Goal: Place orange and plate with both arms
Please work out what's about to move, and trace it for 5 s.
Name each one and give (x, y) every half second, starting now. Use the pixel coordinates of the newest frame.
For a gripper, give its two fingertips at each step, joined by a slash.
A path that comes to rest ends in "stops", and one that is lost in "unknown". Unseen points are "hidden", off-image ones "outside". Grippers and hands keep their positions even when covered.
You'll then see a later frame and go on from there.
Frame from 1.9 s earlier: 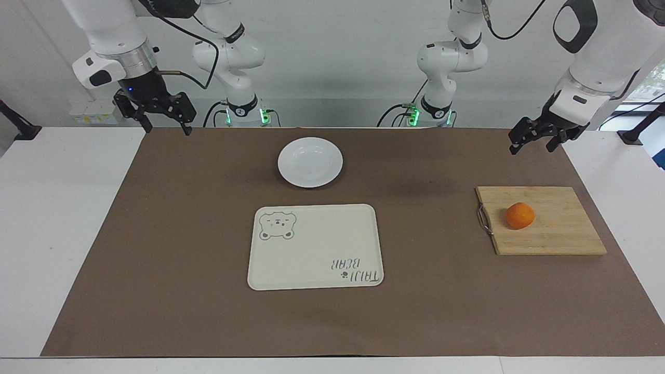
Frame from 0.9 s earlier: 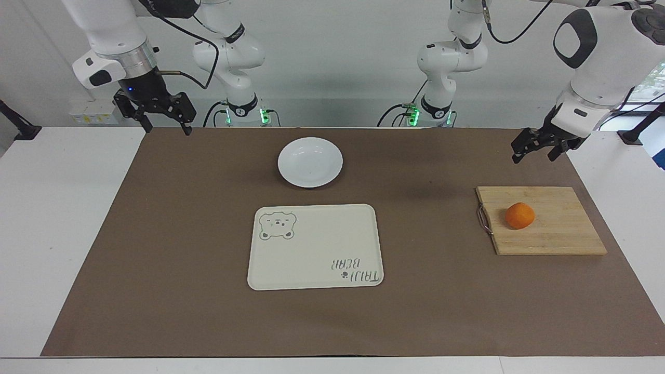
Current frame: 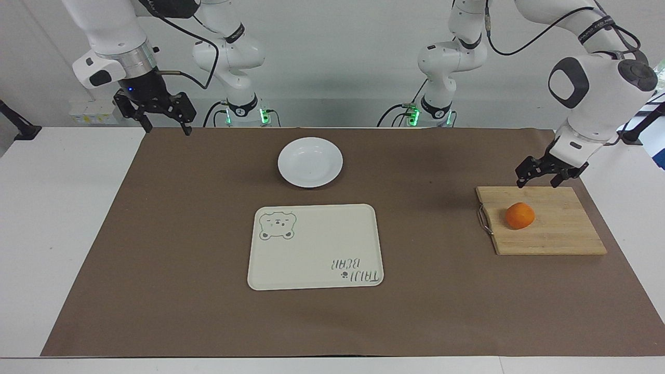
orange: (519, 215) (519, 215) (519, 215) (518, 216) (520, 216) (527, 214) (527, 202) (495, 185) (434, 172) (369, 170) (330, 164)
robot's left gripper: (523, 186)/(554, 185) (522, 205)/(553, 206) (513, 215)/(544, 219) (505, 216)/(534, 221) (508, 217)/(531, 221) (515, 217)/(539, 219) (516, 205)/(540, 204) (488, 185)/(513, 183) (419, 175)/(444, 171) (355, 174)/(378, 173) (316, 168)/(337, 167)

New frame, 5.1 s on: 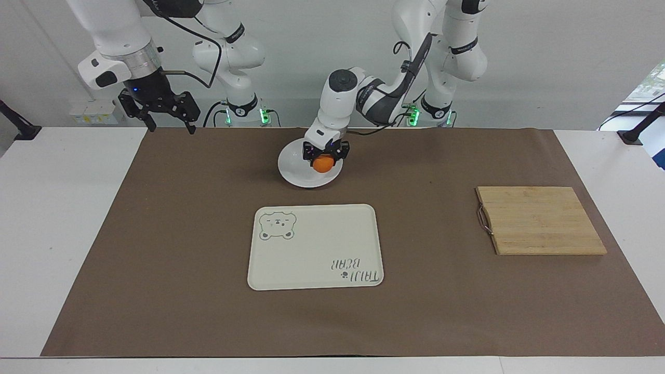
robot's left gripper: (311, 166)/(331, 166) (299, 170)/(324, 168) (337, 180)/(363, 175) (427, 194)/(456, 191) (475, 187)/(507, 184) (503, 168)/(537, 167) (506, 153)/(540, 152) stops
robot's right gripper: (154, 129)/(191, 131) (155, 129)/(191, 131) (173, 137)/(206, 132) (207, 153)/(229, 140) (237, 156)/(253, 143) (254, 161)/(267, 147) (270, 167)/(282, 153) (283, 168)/(294, 155) (286, 166)/(295, 156) (292, 163)/(292, 162) (293, 164)/(294, 163)

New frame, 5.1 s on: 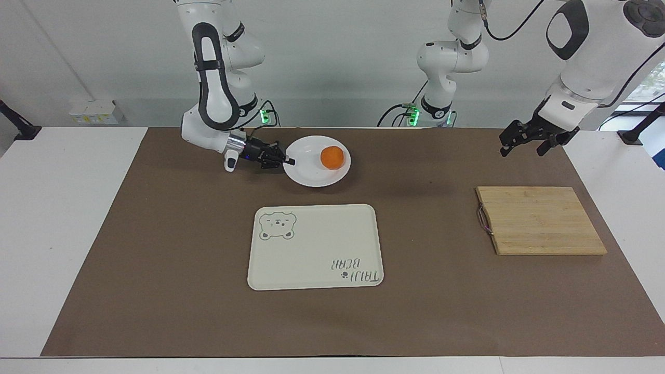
orange: (332, 157) (322, 164) (311, 189) (306, 219) (304, 225) (304, 226) (299, 230) (294, 246) (296, 244) (295, 235) (296, 234)
white plate: (317, 161) (320, 175) (320, 203) (319, 233) (317, 239) (315, 239) stops
robot's right gripper: (294, 164)/(294, 163) (295, 174)/(296, 173) (293, 207)/(293, 207) (291, 235)/(292, 235) (289, 237)/(290, 237) (288, 239)/(291, 237) (275, 239)/(290, 232) (254, 230)/(277, 223) (214, 215)/(245, 212) (184, 188)/(217, 187) (156, 144)/(191, 144)

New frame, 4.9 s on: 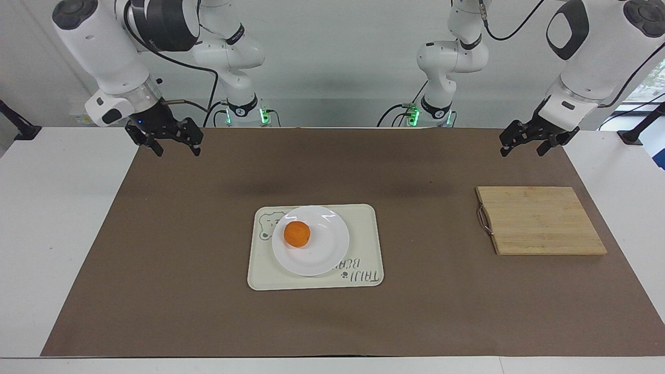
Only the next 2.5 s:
robot's right gripper: (162, 153)/(196, 153) (142, 117)/(180, 118) (148, 119)/(186, 118) (149, 119)/(186, 118) (148, 121)/(185, 119) (143, 121)/(182, 120)

